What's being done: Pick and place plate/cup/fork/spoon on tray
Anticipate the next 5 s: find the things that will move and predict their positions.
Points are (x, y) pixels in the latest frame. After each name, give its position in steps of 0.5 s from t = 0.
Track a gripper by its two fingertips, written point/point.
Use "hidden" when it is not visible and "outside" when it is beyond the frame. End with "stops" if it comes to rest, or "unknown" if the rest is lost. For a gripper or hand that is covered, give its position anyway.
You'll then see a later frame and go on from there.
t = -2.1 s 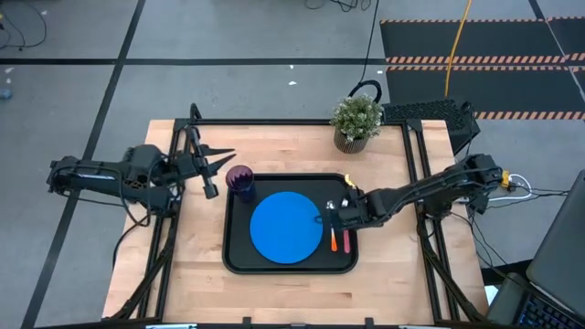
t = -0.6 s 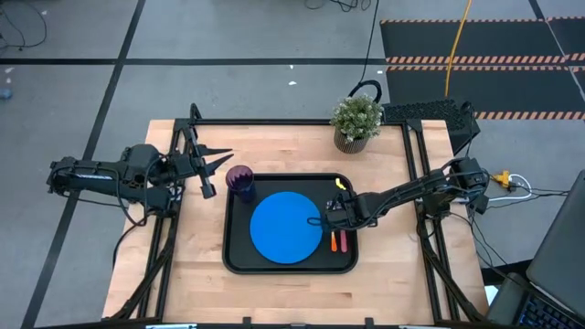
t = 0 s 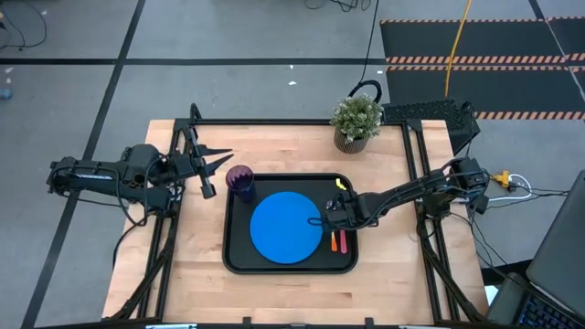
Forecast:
robot's right gripper: (340, 221)/(345, 221) (325, 218)/(330, 217) (326, 219)/(331, 219) (327, 222)/(332, 222) (327, 222)/(332, 222) (328, 222)/(333, 222) (327, 225)/(331, 225) (324, 225)/(329, 225) (324, 223)/(328, 223) (325, 220)/(329, 220) (338, 204)/(342, 202)

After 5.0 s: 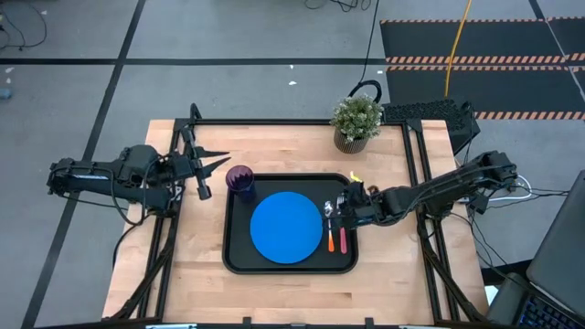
robot's left gripper: (229, 152)/(231, 157) (227, 159)/(228, 163) (201, 154)/(202, 158) (216, 168)/(216, 172) (219, 176)/(218, 179) (226, 183)/(226, 186) (228, 186)/(228, 189) (228, 193)/(228, 196) stops
robot's right gripper: (338, 204)/(342, 202) (330, 199)/(332, 193) (355, 194)/(355, 188) (365, 194)/(366, 189) (363, 204)/(364, 200) (363, 206)/(363, 201) (362, 208)/(362, 203) (363, 204)/(363, 199) (363, 204)/(362, 199) (360, 203)/(360, 197) (366, 200)/(365, 194)

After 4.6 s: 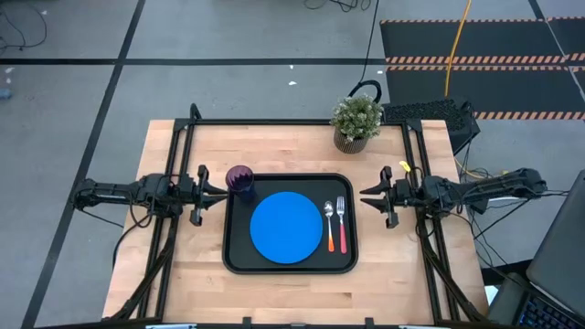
robot's left gripper: (228, 194)/(228, 197) (229, 194)/(228, 198) (229, 194)/(228, 197) (229, 194)/(228, 197) (229, 194)/(228, 197) (229, 195)/(228, 198) (228, 200)/(227, 203) (230, 212)/(229, 215) (235, 220)/(234, 223) (235, 228)/(234, 231) (233, 235)/(233, 238)
robot's right gripper: (360, 200)/(360, 195) (367, 200)/(366, 194) (367, 202)/(366, 196) (367, 203)/(366, 197) (367, 202)/(366, 197) (367, 202)/(366, 197) (364, 204)/(363, 200) (364, 207)/(363, 202) (366, 210)/(364, 205) (366, 214)/(364, 210) (356, 218)/(355, 212)

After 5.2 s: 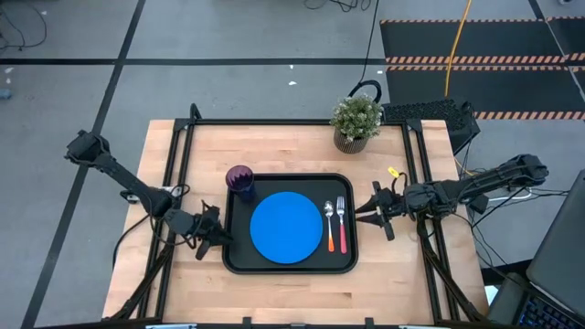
robot's left gripper: (234, 241)/(233, 244) (231, 242)/(231, 245) (231, 234)/(232, 237) (232, 234)/(232, 237) (233, 234)/(234, 236) (234, 234)/(234, 237) (234, 233)/(234, 236) (235, 229)/(235, 232) (237, 231)/(237, 234) (228, 226)/(228, 229) (215, 235)/(216, 238)
robot's right gripper: (355, 218)/(354, 212) (355, 218)/(354, 212) (355, 215)/(355, 209) (358, 222)/(358, 217) (357, 231)/(357, 226) (352, 234)/(352, 228) (353, 232)/(353, 227) (353, 229)/(353, 224) stops

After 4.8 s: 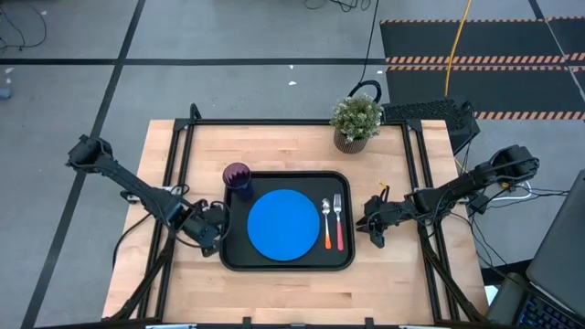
robot's left gripper: (220, 230)/(221, 233) (214, 234)/(215, 237) (214, 230)/(215, 233) (211, 229)/(212, 232) (218, 227)/(219, 229) (223, 220)/(224, 223) (226, 219)/(226, 222) (224, 220)/(224, 224) (226, 210)/(226, 213) (227, 208)/(227, 212) (227, 214)/(226, 217)
robot's right gripper: (356, 229)/(356, 224) (360, 227)/(360, 222) (364, 225)/(365, 220) (365, 225)/(365, 220) (365, 225)/(365, 220) (365, 225)/(365, 220) (366, 225)/(366, 220) (365, 225)/(365, 220) (367, 222)/(366, 217) (367, 219)/(367, 214) (367, 217)/(367, 212)

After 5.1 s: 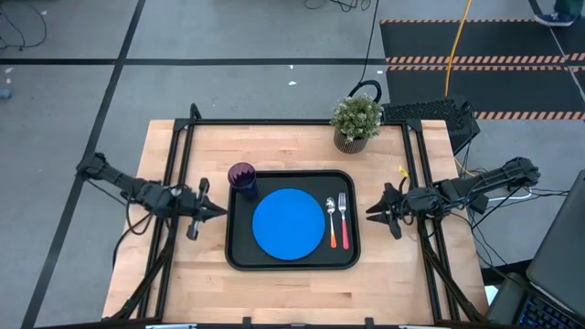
robot's left gripper: (227, 213)/(227, 214) (230, 207)/(230, 207) (231, 200)/(231, 200) (230, 194)/(230, 194) stops
robot's right gripper: (367, 217)/(367, 212) (371, 211)/(371, 206) (373, 199)/(373, 199) (373, 197)/(373, 197) (371, 200)/(371, 200) stops

